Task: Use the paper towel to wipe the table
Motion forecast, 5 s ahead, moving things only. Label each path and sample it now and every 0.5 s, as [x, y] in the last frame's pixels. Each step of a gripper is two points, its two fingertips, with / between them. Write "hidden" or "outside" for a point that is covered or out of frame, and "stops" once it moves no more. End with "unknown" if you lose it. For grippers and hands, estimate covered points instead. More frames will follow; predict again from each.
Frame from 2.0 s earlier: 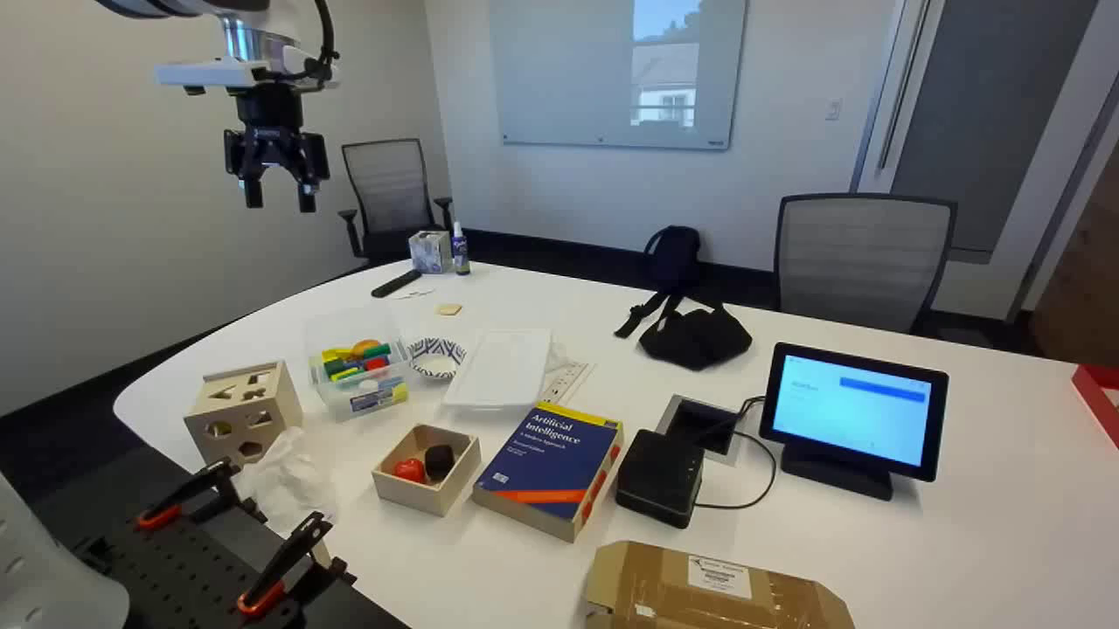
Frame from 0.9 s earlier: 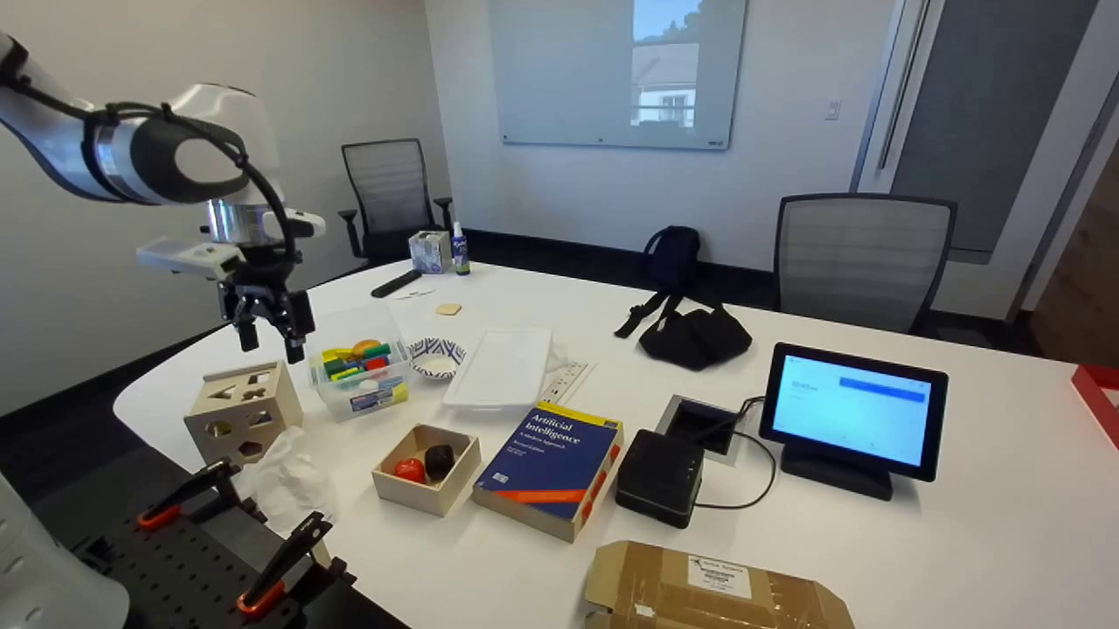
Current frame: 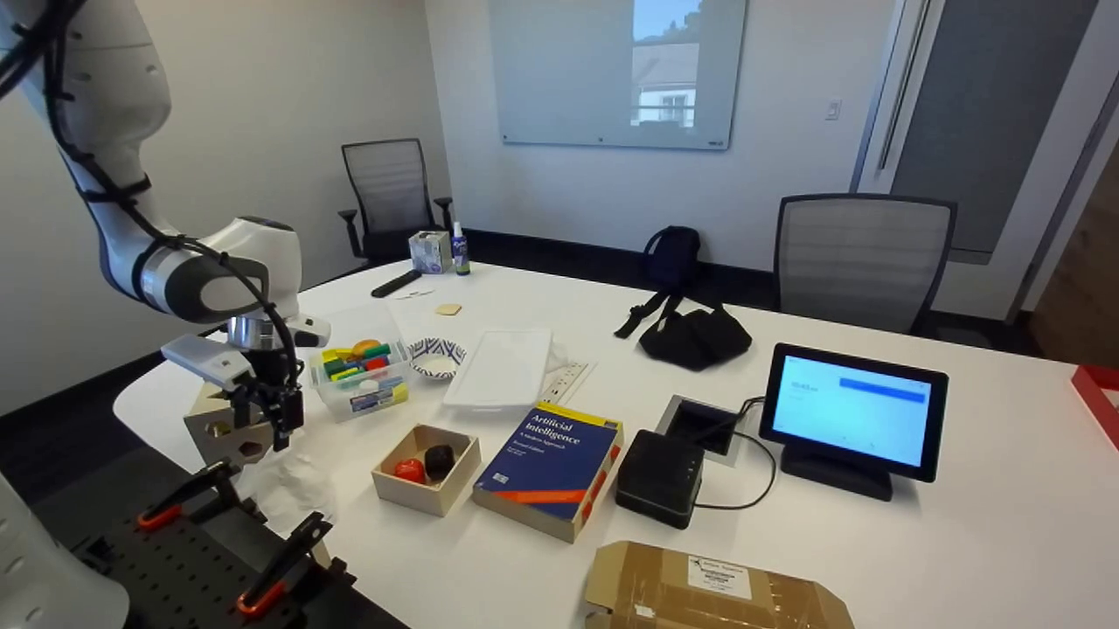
white paper towel: [287, 484] [287, 484] [287, 486] [288, 490] [306, 485] [337, 474] [361, 460] [381, 448] [376, 444] [390, 447] [379, 443]
gripper: [283, 446]/[246, 426] [302, 463]/[265, 444] [314, 474]/[278, 456] [305, 482]/[288, 474] [307, 478]/[307, 477] [357, 453]/[357, 453] [378, 432]/[378, 432] [403, 417]/[402, 417] [392, 420]/[392, 420] [404, 424]/[404, 424] [405, 419]/[404, 418]

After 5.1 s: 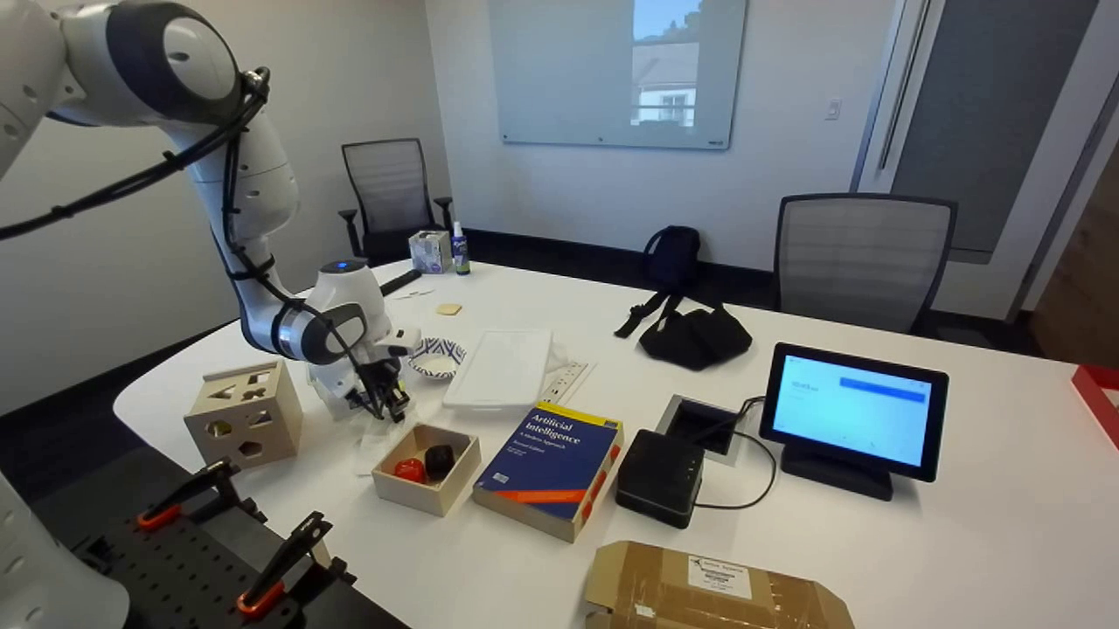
white paper towel: [378, 442] [382, 446] [386, 449] [359, 446] [346, 451] [363, 454] [335, 453] [329, 460] [347, 462] [325, 461] [319, 467]
gripper: [400, 418]/[400, 418] [390, 420]/[389, 420] [409, 428]/[409, 428] [377, 422]/[377, 422] [370, 431]/[369, 431] [394, 434]/[393, 434] [350, 430]/[350, 429] [353, 446]/[353, 445] [380, 439]/[380, 439] [338, 439]/[338, 438] [344, 452]/[343, 452]

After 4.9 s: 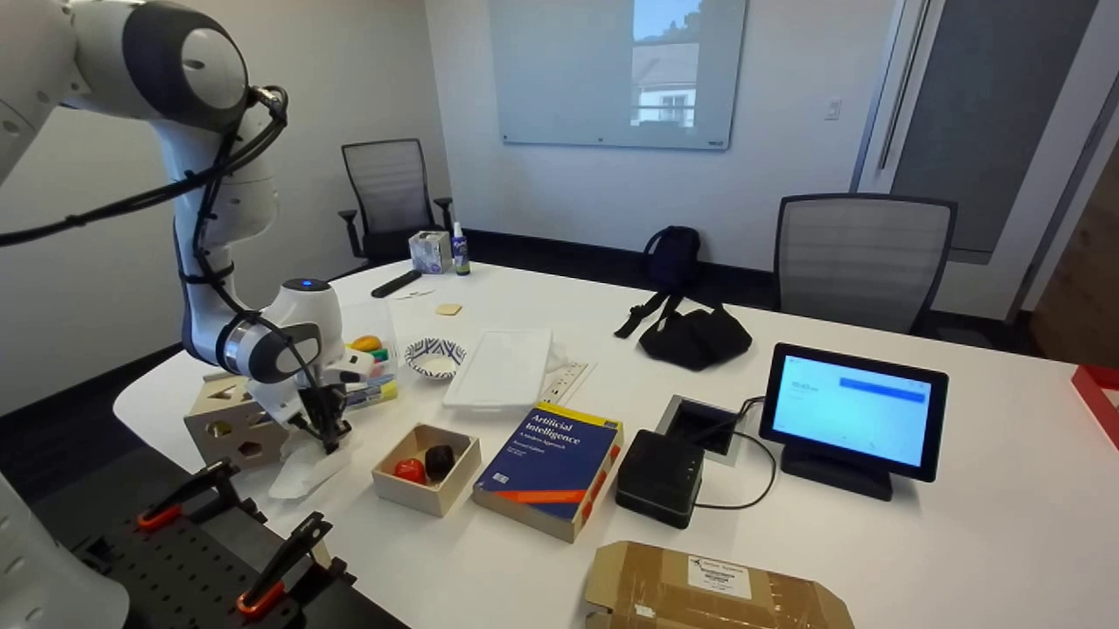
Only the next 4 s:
white paper towel: [310, 465] [345, 475] [342, 471] [320, 470] [281, 477] [266, 484] [269, 483] stops
wooden shape sorter box: [243, 416] [243, 416] [243, 416] [240, 416] [230, 418] stops
gripper: [334, 449]/[334, 449] [375, 452]/[375, 452] [366, 448]/[366, 448] [345, 445]/[345, 444] [283, 454]/[283, 453] [273, 462]/[272, 461] [300, 461]/[279, 450] [324, 435]/[291, 416] unknown

